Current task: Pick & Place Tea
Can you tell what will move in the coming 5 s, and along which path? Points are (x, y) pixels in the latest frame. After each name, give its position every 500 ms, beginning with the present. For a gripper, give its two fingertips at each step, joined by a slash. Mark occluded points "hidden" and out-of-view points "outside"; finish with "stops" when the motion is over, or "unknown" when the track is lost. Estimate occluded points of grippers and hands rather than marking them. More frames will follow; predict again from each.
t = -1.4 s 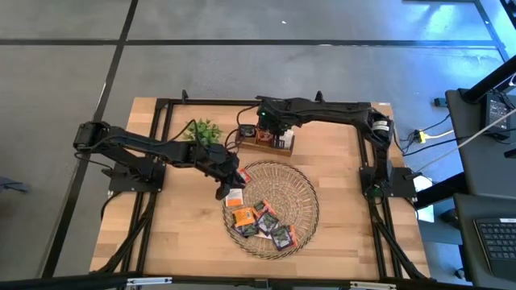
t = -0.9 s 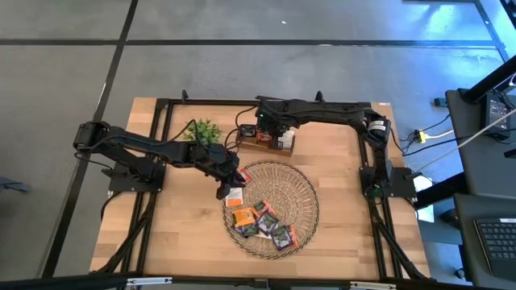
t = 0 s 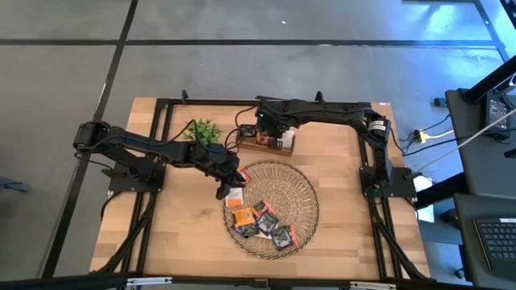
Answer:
robot's left gripper: (246, 182)/(245, 186) (246, 182)/(246, 186) (255, 181)/(253, 186) (261, 215)/(259, 219) (262, 223)/(260, 227) (249, 191)/(251, 195) (242, 178)/(246, 180) (238, 173)/(241, 175) (232, 181)/(236, 183) (224, 180)/(234, 184) (226, 181)/(237, 183)
robot's right gripper: (271, 132)/(272, 128) (276, 141)/(276, 136) (284, 180)/(284, 175) (283, 202)/(282, 197) (282, 203)/(280, 199) (275, 191)/(274, 186) (275, 189)/(274, 184) (277, 193)/(276, 188) (259, 178)/(259, 173) (248, 180)/(248, 175) (247, 178)/(246, 173)

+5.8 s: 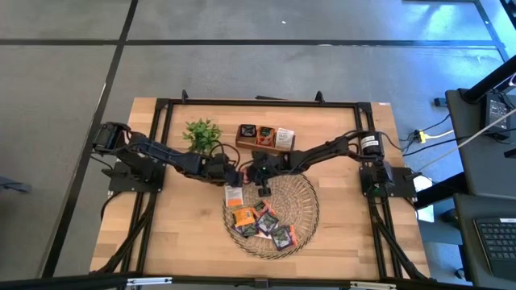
red tea bag: (241, 177) (242, 176) (242, 176) (242, 176) (243, 176) (243, 176) (243, 176) (239, 179) (239, 195) (240, 201) (239, 208)
robot's left gripper: (229, 180)/(240, 181) (227, 179)/(239, 180) (230, 177)/(241, 178) (233, 179)/(241, 179) (235, 178)/(239, 178) (235, 177)/(237, 177) (236, 177)/(236, 177) (237, 177)/(237, 177) (235, 194)/(235, 194) (238, 199)/(238, 199) (236, 206)/(236, 206)
robot's right gripper: (248, 180)/(247, 175) (248, 181)/(248, 176) (248, 181)/(248, 176) (249, 181)/(248, 176) (249, 181)/(248, 176) (249, 181)/(248, 176) (248, 181)/(248, 176) (256, 176)/(255, 171) (260, 190)/(258, 186) (257, 199)/(256, 194) (254, 204)/(252, 199)

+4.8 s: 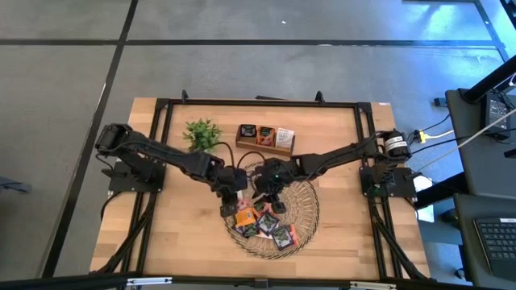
red tea bag: (240, 205) (237, 213) (237, 217) (237, 222) (237, 226) (243, 215) (246, 209) (248, 209) (248, 208) (247, 208) (249, 201)
robot's left gripper: (238, 202)/(238, 202) (230, 213)/(230, 213) (225, 223)/(225, 223) (228, 227)/(228, 227) (234, 227)/(234, 227) (239, 215)/(239, 215) (240, 208)/(240, 208) (244, 209)/(244, 209) (244, 209)/(244, 209) (243, 203)/(244, 208) (234, 186)/(237, 192)
robot's right gripper: (255, 204)/(253, 199) (255, 206)/(252, 198) (254, 203)/(251, 191) (245, 196)/(245, 184) (247, 203)/(245, 191) (247, 213)/(243, 201) (247, 215)/(244, 203) (247, 212)/(245, 205) (246, 210)/(246, 208) (246, 209)/(246, 209) (253, 205)/(253, 205)

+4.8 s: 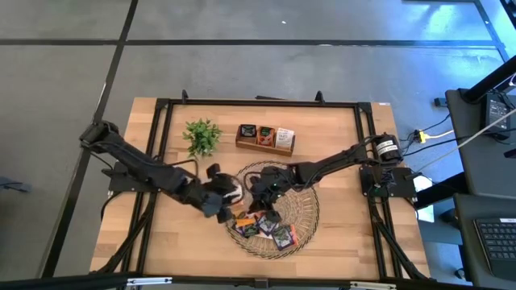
red tea bag: (246, 209) (254, 187) (255, 183) (253, 182) (252, 182) (252, 184) (252, 187) (252, 189) (253, 189) (253, 187) (267, 152)
robot's left gripper: (238, 188)/(240, 195) (244, 189)/(245, 195) (257, 185)/(257, 192) (260, 184)/(260, 189) (260, 183)/(260, 185) (260, 184)/(260, 185) (259, 190)/(259, 191) (258, 192)/(258, 193) (258, 192)/(258, 194) (258, 190)/(259, 192) (257, 187)/(258, 194)
robot's right gripper: (248, 213)/(248, 213) (260, 182)/(260, 182) (260, 178)/(260, 177) (260, 178)/(260, 178) (260, 180)/(260, 180) (261, 187)/(260, 183) (268, 182)/(266, 169) (261, 192)/(259, 182) (260, 188)/(260, 185) (261, 185)/(261, 185) (269, 153)/(269, 153)

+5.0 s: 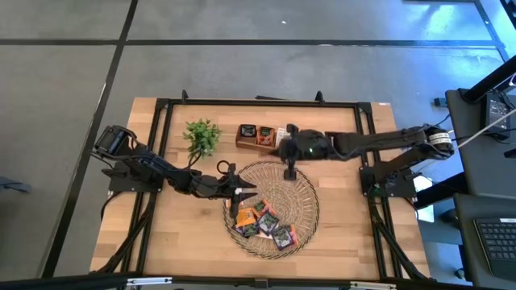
red tea bag: (267, 152) (268, 138) stops
robot's left gripper: (257, 187)/(258, 194) (257, 188)/(257, 194) (256, 188)/(257, 194) (256, 188)/(257, 194) (256, 188)/(257, 194) (256, 188)/(257, 194) (256, 188)/(257, 194) (255, 203)/(254, 209) (262, 224)/(260, 230) (261, 233)/(259, 239) (260, 226)/(259, 232)
robot's right gripper: (269, 153)/(269, 153) (274, 133)/(274, 133) (269, 134)/(269, 134) (267, 134)/(267, 134) (269, 134)/(269, 134) (268, 135)/(269, 133) (268, 127)/(270, 122) (268, 184)/(266, 178) (273, 209)/(272, 203) (276, 218)/(277, 213) (276, 219)/(277, 215)

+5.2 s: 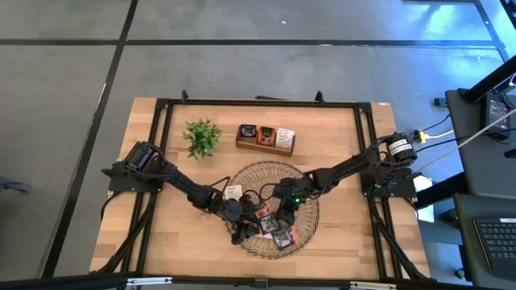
dark purple tea bag: (268, 223) (268, 224) (268, 225) (268, 225) (268, 225) (269, 219) (270, 208) (271, 196) stops
robot's left gripper: (260, 225)/(260, 230) (260, 224)/(260, 229) (260, 223)/(260, 229) (260, 222)/(260, 227) (259, 222)/(259, 228) (259, 222)/(259, 228) (265, 198)/(266, 204) (267, 184)/(269, 190) (268, 186)/(270, 191) (269, 189)/(269, 189) (268, 190)/(268, 191)
robot's right gripper: (275, 220)/(276, 215) (275, 221)/(276, 217) (276, 221)/(278, 218) (275, 225)/(277, 222) (275, 226)/(276, 224) (279, 217)/(279, 217) (284, 188)/(284, 188) (285, 187)/(285, 187) (281, 187)/(281, 187) stops

